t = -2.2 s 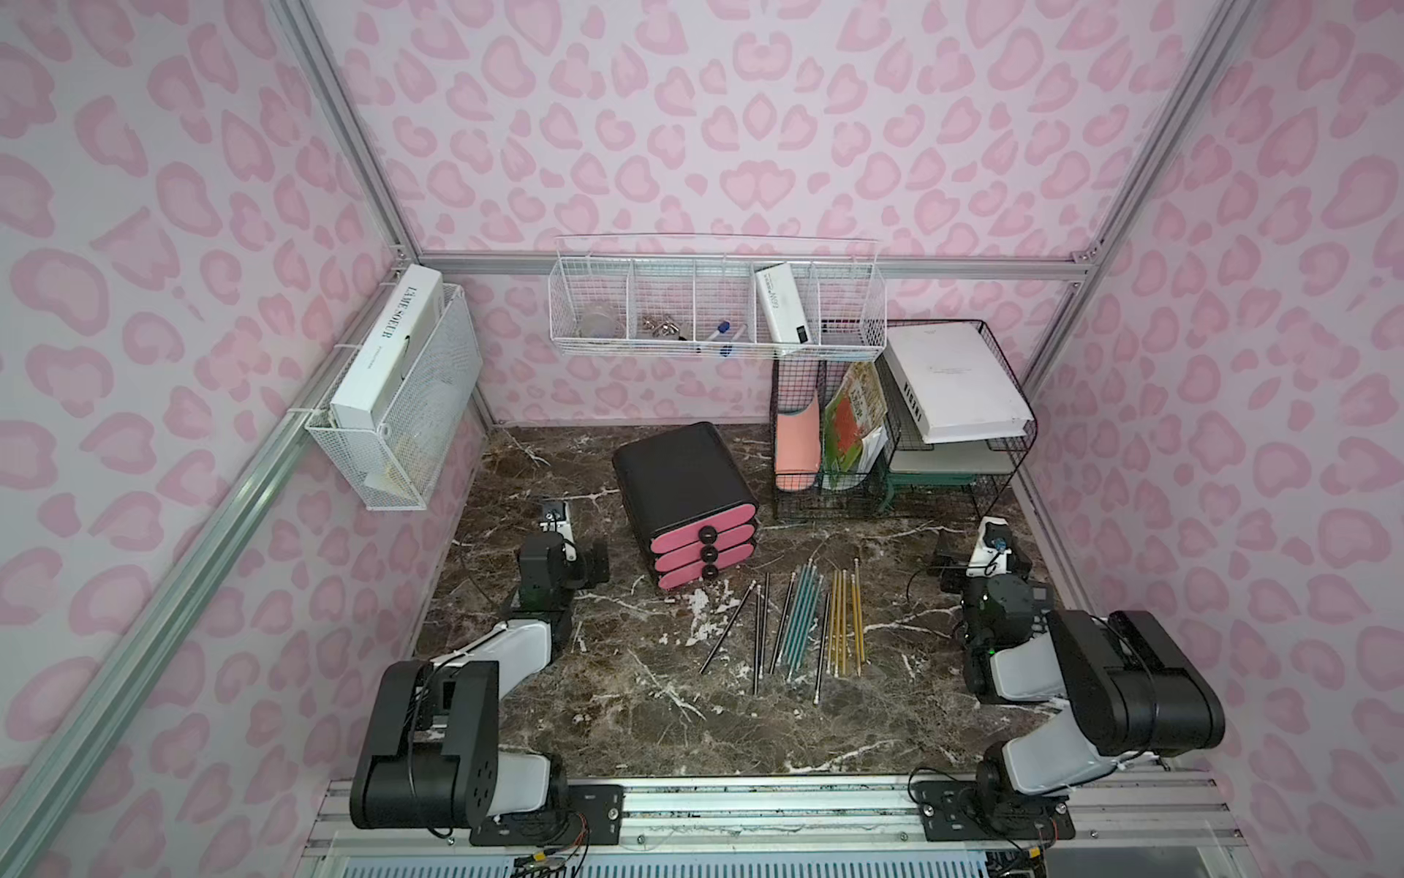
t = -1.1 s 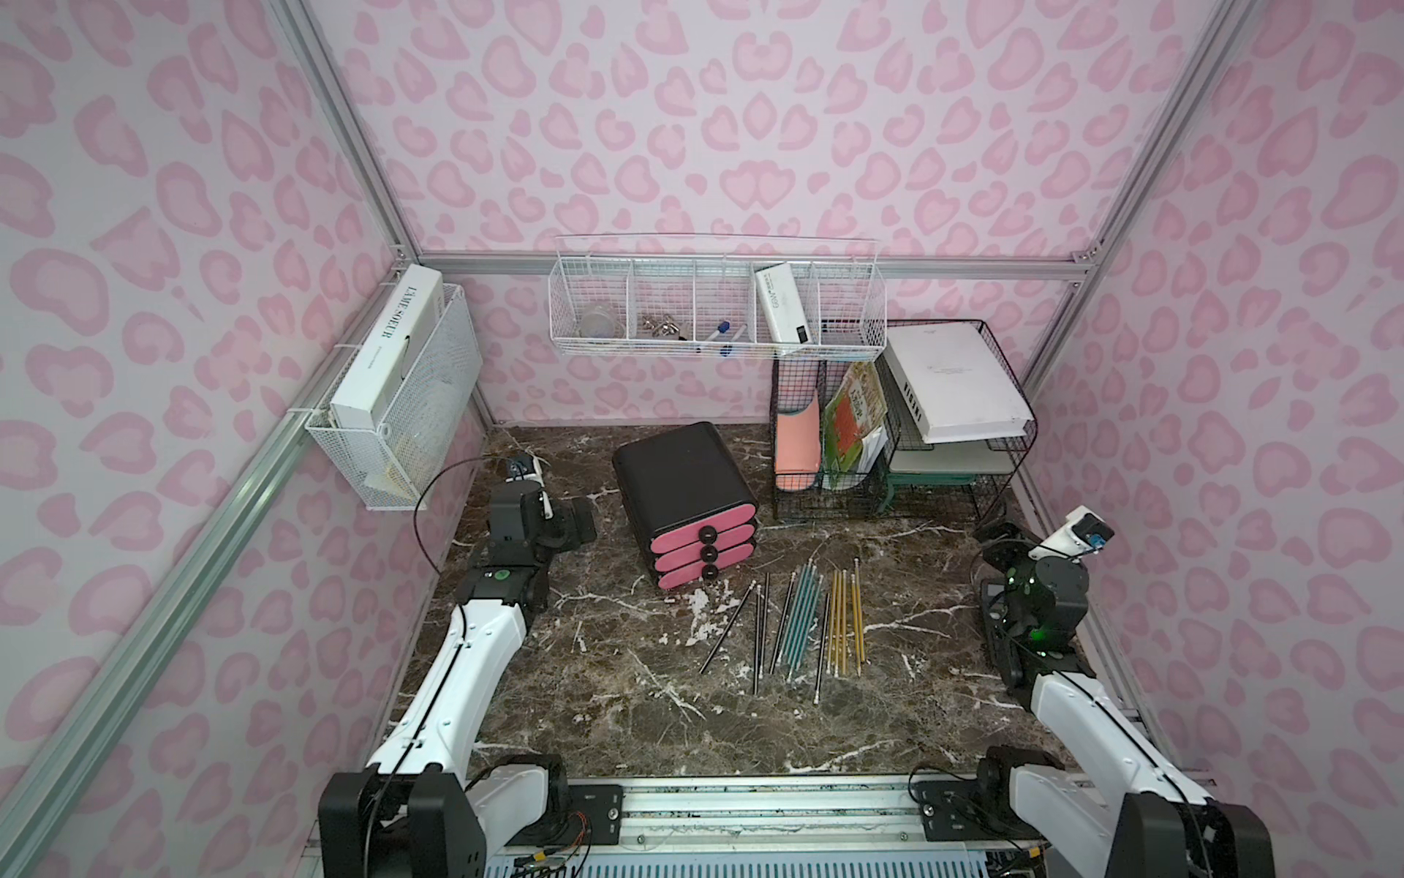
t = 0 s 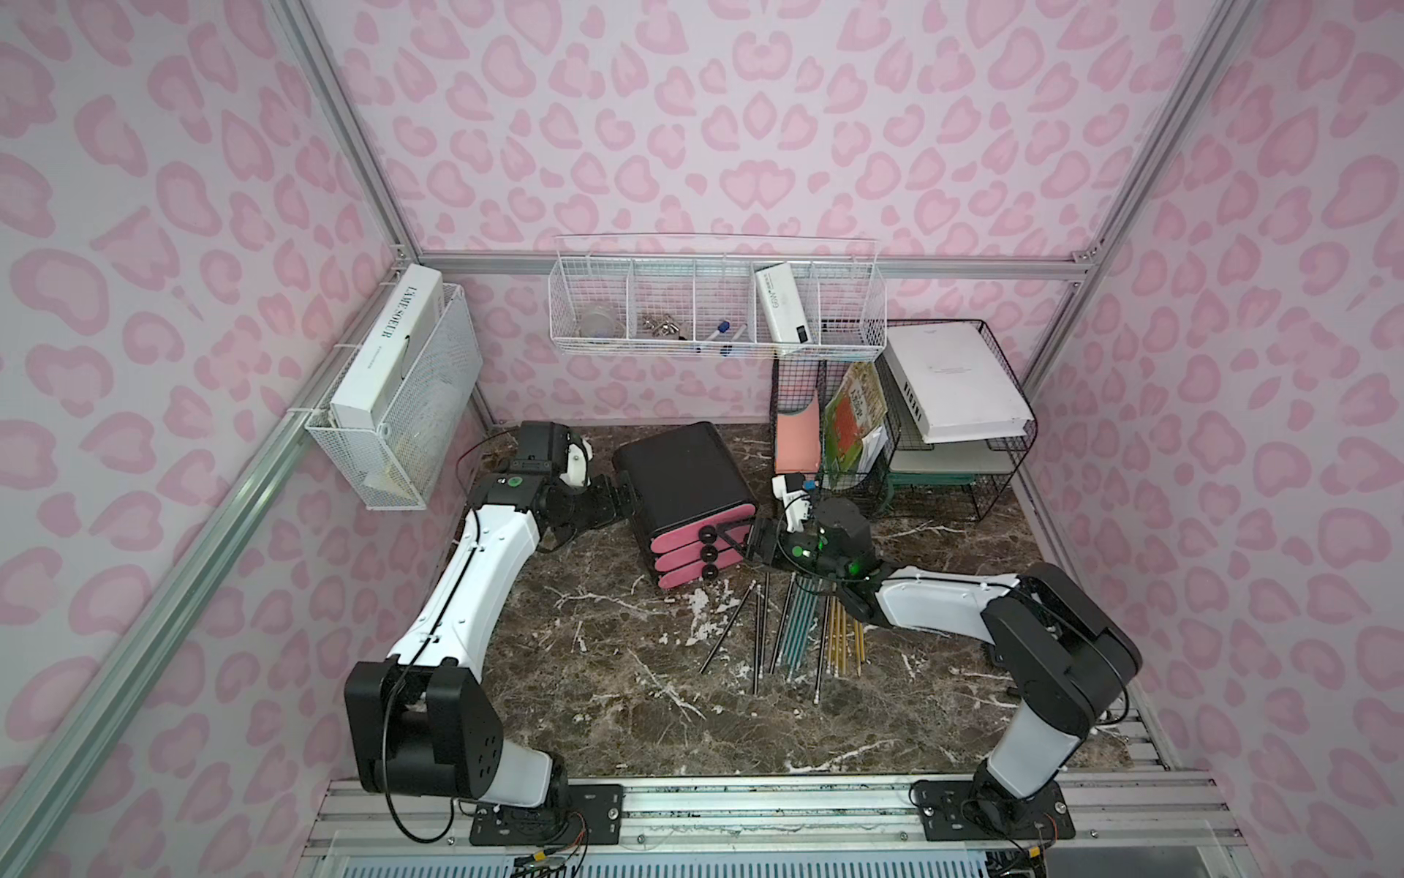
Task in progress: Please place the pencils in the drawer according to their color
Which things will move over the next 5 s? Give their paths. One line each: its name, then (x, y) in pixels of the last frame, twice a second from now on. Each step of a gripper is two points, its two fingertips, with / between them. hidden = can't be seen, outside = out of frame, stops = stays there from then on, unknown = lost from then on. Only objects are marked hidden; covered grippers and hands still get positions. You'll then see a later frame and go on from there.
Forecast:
black drawer cabinet: (684, 503) (678, 493) (673, 483) stops
pink drawer with black knob: (689, 496) (684, 486) (680, 476) (680, 476) (680, 476) (680, 476) (680, 476) (678, 474) stops
left gripper: (621, 485)/(625, 514) (621, 475)/(625, 504) (621, 465)/(625, 494) (634, 456)/(638, 485) (643, 454)/(648, 483) stops
right gripper: (726, 529)/(733, 549) (712, 515)/(718, 533) (702, 503)/(709, 522) (702, 501)/(709, 520) (704, 504)/(711, 520) (711, 510)/(717, 525) (702, 502)/(708, 517) (700, 500)/(704, 514) (694, 501)/(698, 514) stops

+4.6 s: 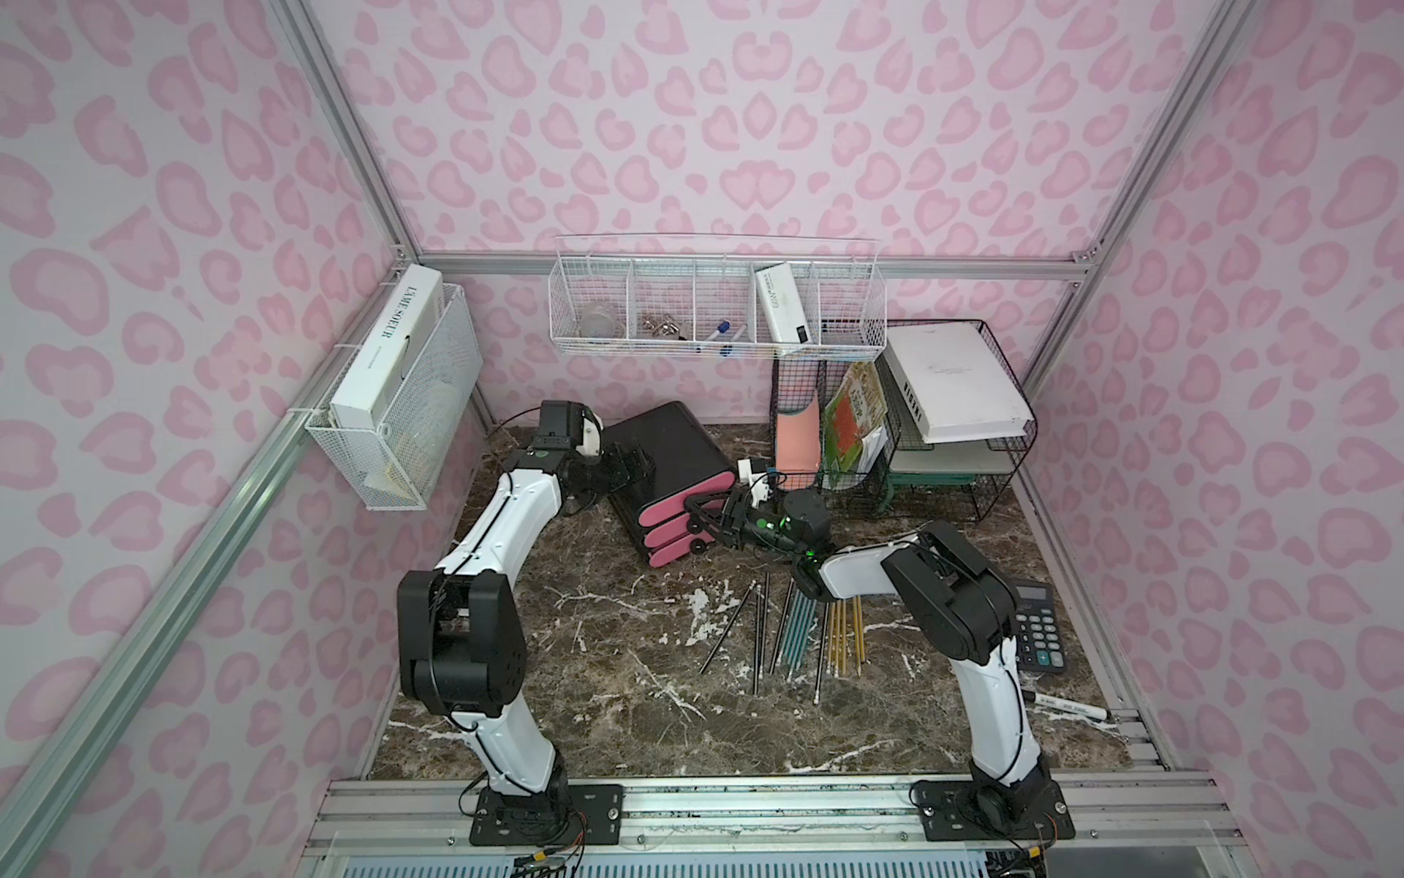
pink drawer with black knob: (669, 472) (670, 473) (677, 482) (691, 503) stops
left gripper: (647, 457)/(652, 485) (647, 457)/(652, 485) (647, 457)/(652, 485) (647, 457)/(652, 485) (646, 458)/(651, 487) (631, 482)/(637, 513) (616, 506)/(623, 539) (618, 508)/(625, 542) (622, 507)/(629, 541) stops
right gripper: (687, 503)/(691, 514) (687, 503)/(691, 514) (695, 515)/(699, 526) (716, 538)/(718, 549) (726, 540)/(726, 558) (723, 575)/(722, 594) (720, 610)/(718, 630) (735, 603)/(733, 622) (754, 590)/(751, 607) (772, 577)/(770, 592) (776, 575)/(775, 590)

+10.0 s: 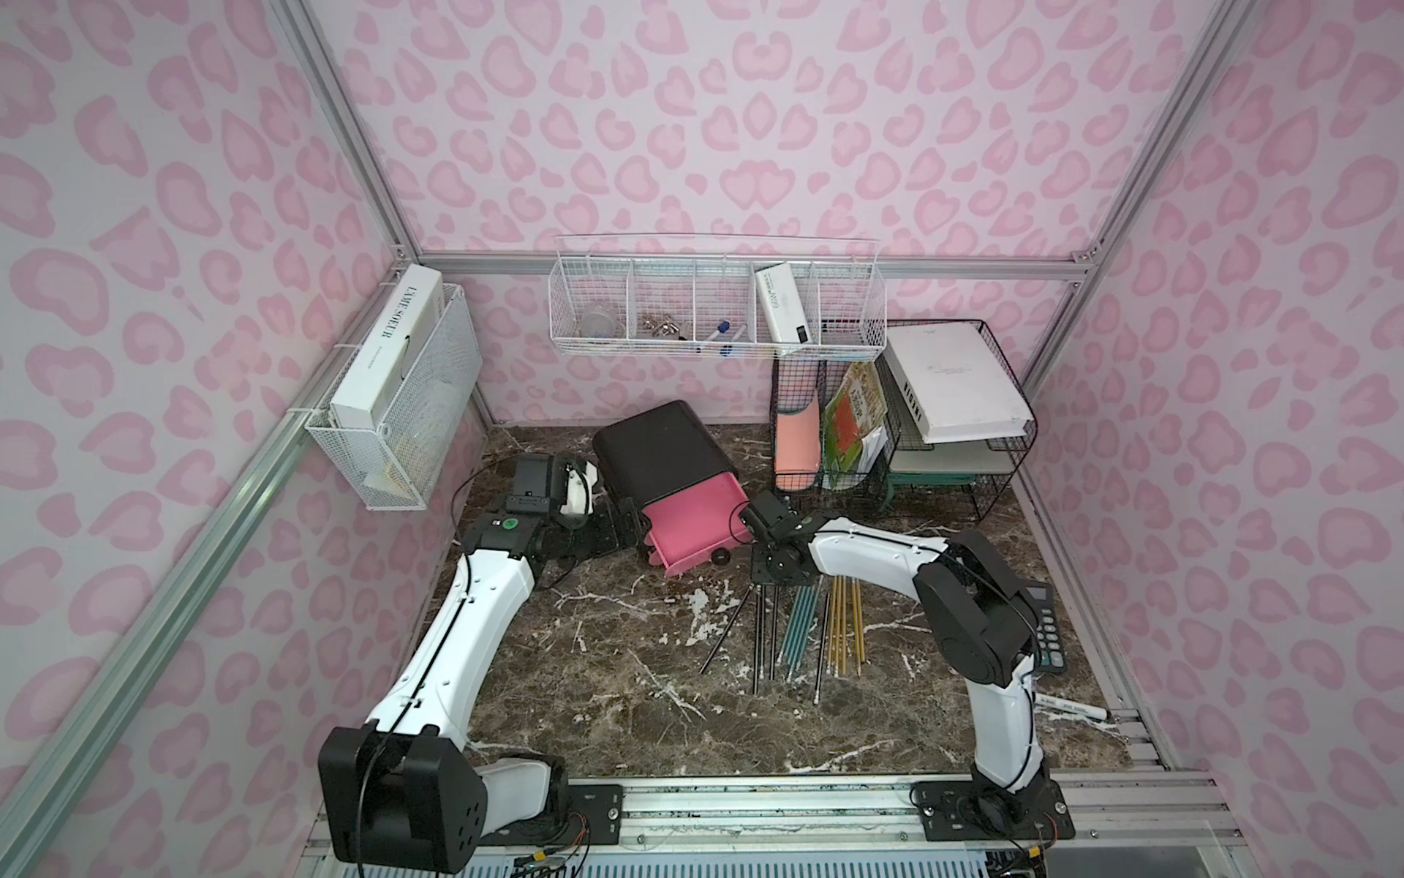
left gripper: (632, 505)/(638, 540) (632, 505)/(638, 540) (632, 505)/(638, 540) (632, 505)/(638, 540) (632, 501)/(638, 536) (681, 526)/(683, 559) (762, 571)/(757, 602) (837, 610)/(825, 636) (845, 610)/(830, 625) (826, 607)/(811, 618) (812, 603)/(795, 611)
right gripper: (755, 575)/(763, 586) (760, 573)/(768, 584) (766, 571)/(773, 582) (769, 568)/(776, 580) (774, 568)/(781, 582) (802, 567)/(805, 584) (844, 566)/(842, 585) (885, 568)/(878, 590) (892, 586)/(884, 608) stops

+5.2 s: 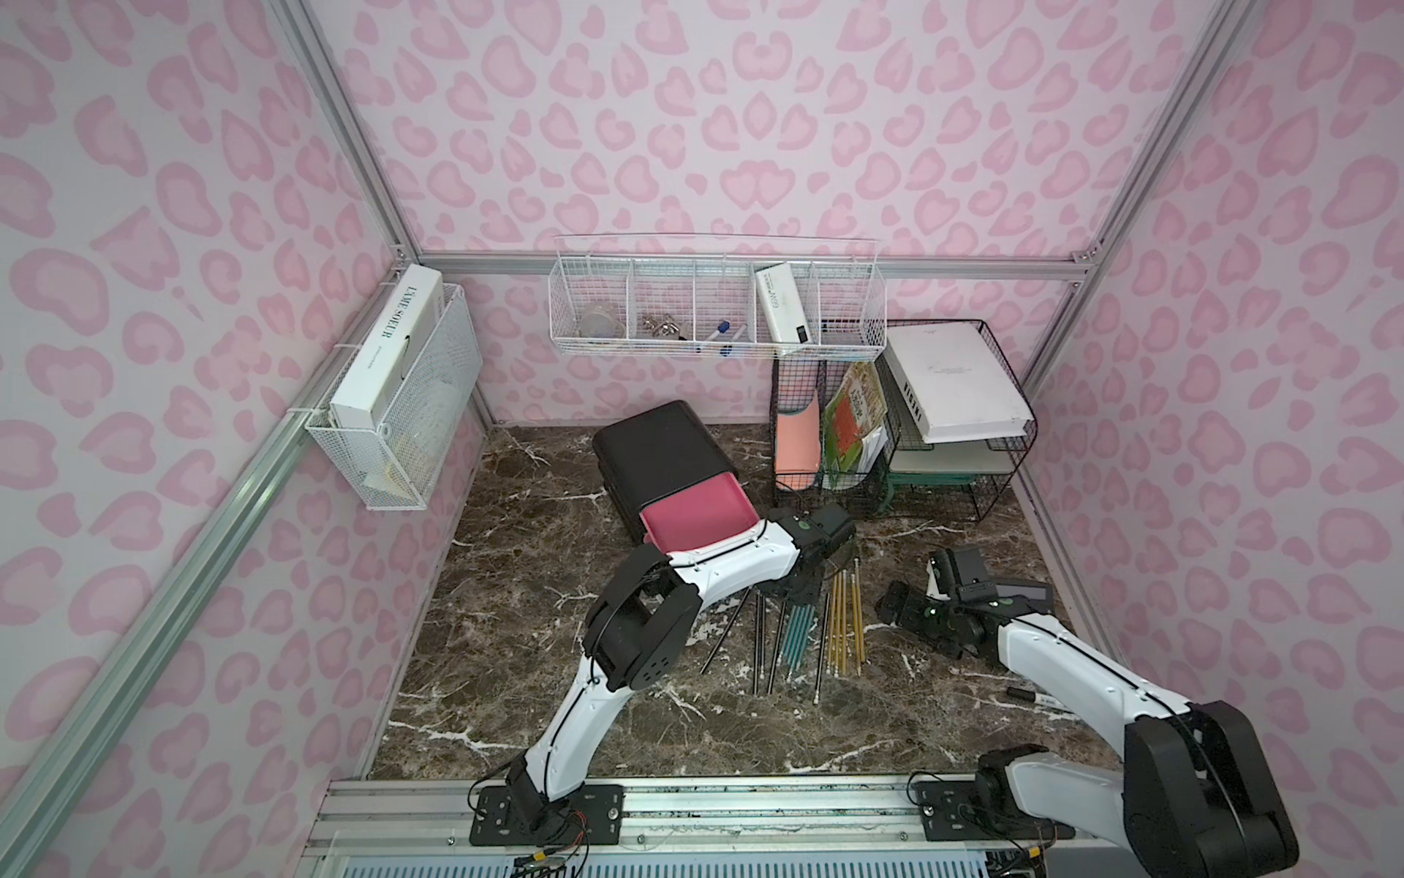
black pencil: (766, 623) (766, 623) (768, 623) (772, 623) (772, 613) (766, 586) (724, 531) (707, 517) (700, 517) (702, 525) (733, 553)
left gripper: (807, 601)/(790, 608) (803, 601)/(788, 606) (796, 597)/(788, 599) (795, 589)/(788, 590) (793, 571)/(787, 571) (791, 538)/(784, 538) (748, 487)/(741, 485) (732, 483)/(726, 479) (727, 485)/(717, 480) stops
right gripper: (886, 590)/(880, 612) (886, 590)/(880, 612) (886, 590)/(880, 612) (886, 590)/(880, 612) (883, 586)/(876, 608) (876, 575)/(868, 595) (864, 569)/(856, 590) (860, 569)/(851, 590) stops

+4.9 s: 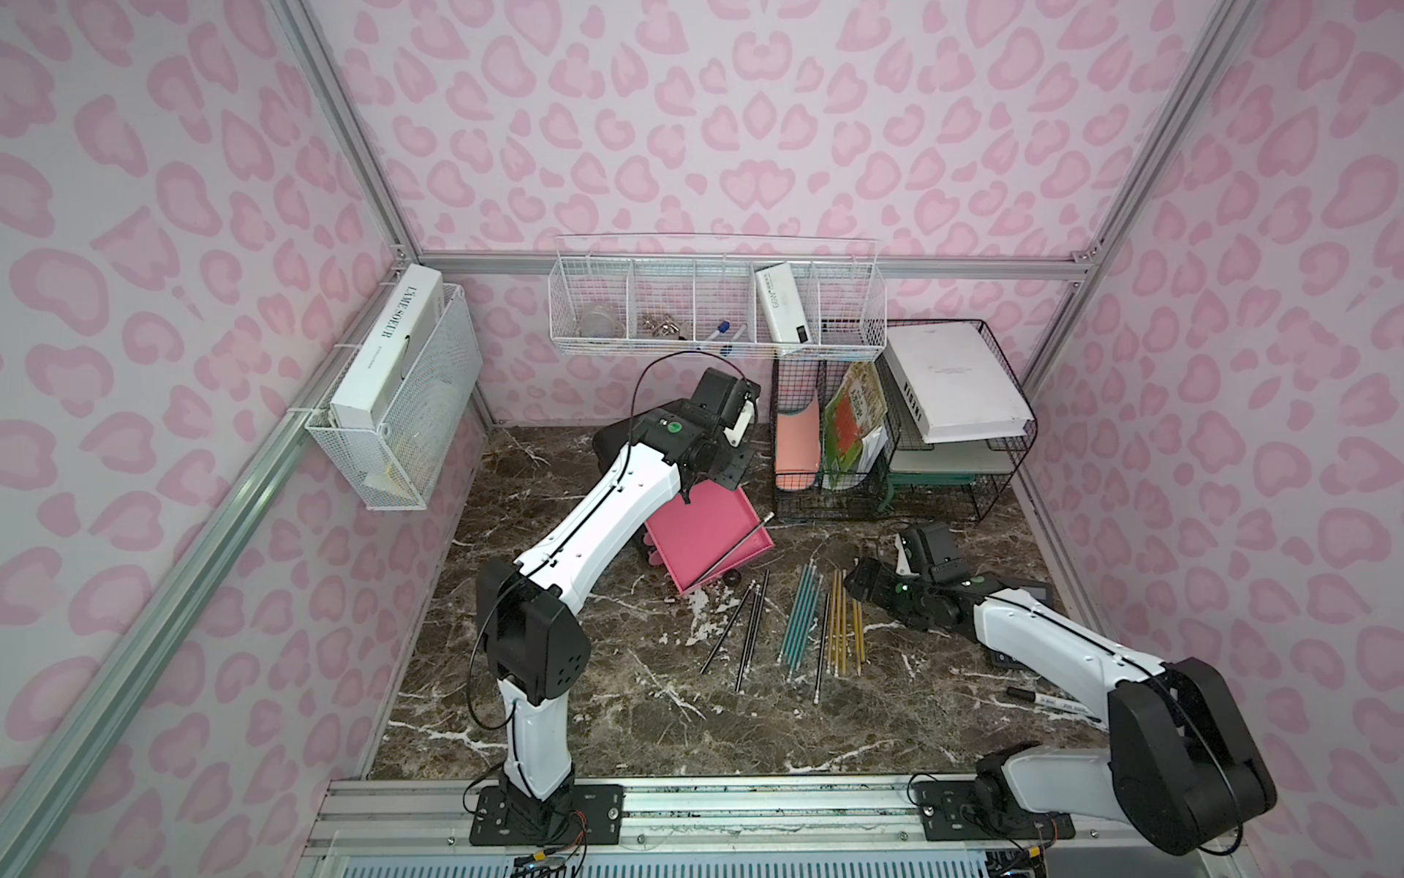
pink drawer with black knob: (706, 531) (706, 531) (706, 531) (706, 531) (706, 531) (694, 541) (685, 546) stops
black pencil: (731, 551) (741, 562) (741, 562) (741, 562) (735, 553) (708, 553) (707, 570) (713, 582) (713, 582) (713, 582) (704, 574)
left gripper: (735, 487)/(713, 479) (737, 479)/(713, 474) (735, 489)/(709, 485) (715, 487)/(689, 485) (711, 489)/(682, 487) (706, 488)/(676, 487) (704, 487)/(673, 487) (702, 490)/(671, 490) (700, 496)/(669, 496) (702, 509)/(671, 509) (702, 509)/(671, 509)
right gripper: (856, 566)/(847, 588) (842, 558)/(834, 579) (814, 531)/(805, 551) (781, 507)/(774, 529) (746, 487)/(739, 505) (729, 470)/(724, 489) (724, 461)/(720, 482) (741, 505)/(735, 524) (763, 562)/(759, 577) (746, 551)/(752, 566) (742, 547)/(747, 557)

